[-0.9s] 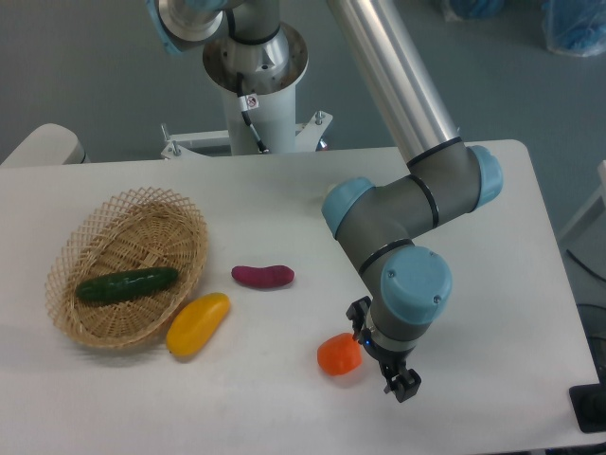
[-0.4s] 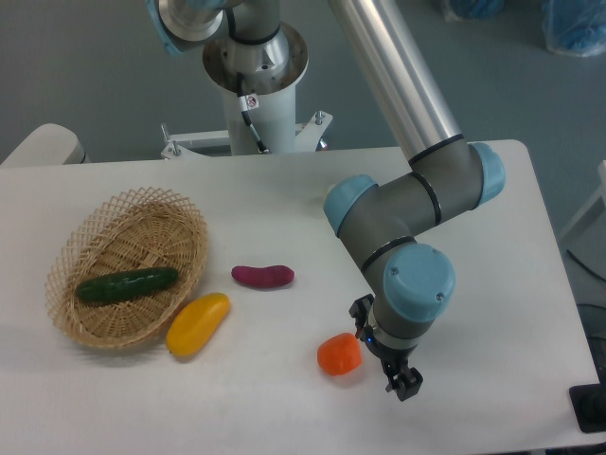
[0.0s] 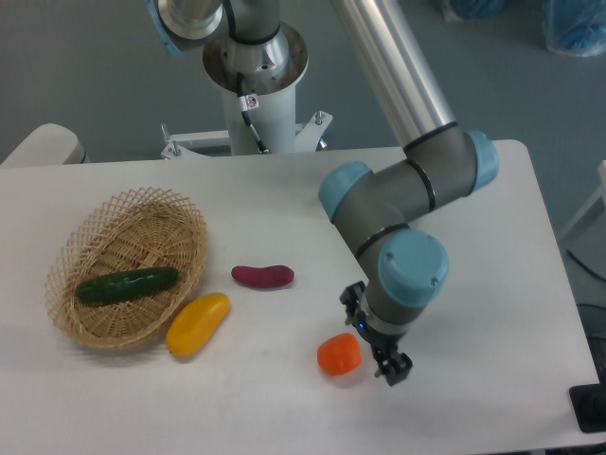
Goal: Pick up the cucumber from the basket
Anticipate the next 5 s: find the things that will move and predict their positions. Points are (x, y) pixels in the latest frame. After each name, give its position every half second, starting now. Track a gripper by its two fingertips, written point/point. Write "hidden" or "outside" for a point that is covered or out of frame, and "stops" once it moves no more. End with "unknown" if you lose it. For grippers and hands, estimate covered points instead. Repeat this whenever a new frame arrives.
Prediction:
dark green cucumber: (127, 285) (127, 285) (127, 285) (127, 285) (126, 286) (123, 291) (130, 296) (165, 316) (249, 343) (338, 346) (384, 338)
gripper: (386, 374)/(358, 325) (301, 339)/(274, 293) (200, 306)/(179, 260) (138, 300)/(119, 257) (136, 309)/(116, 268) (132, 299)/(126, 288) (125, 298)/(119, 287) (170, 318)/(161, 306) (251, 358)/(241, 346) (351, 350)/(341, 337) (392, 338)/(382, 325)

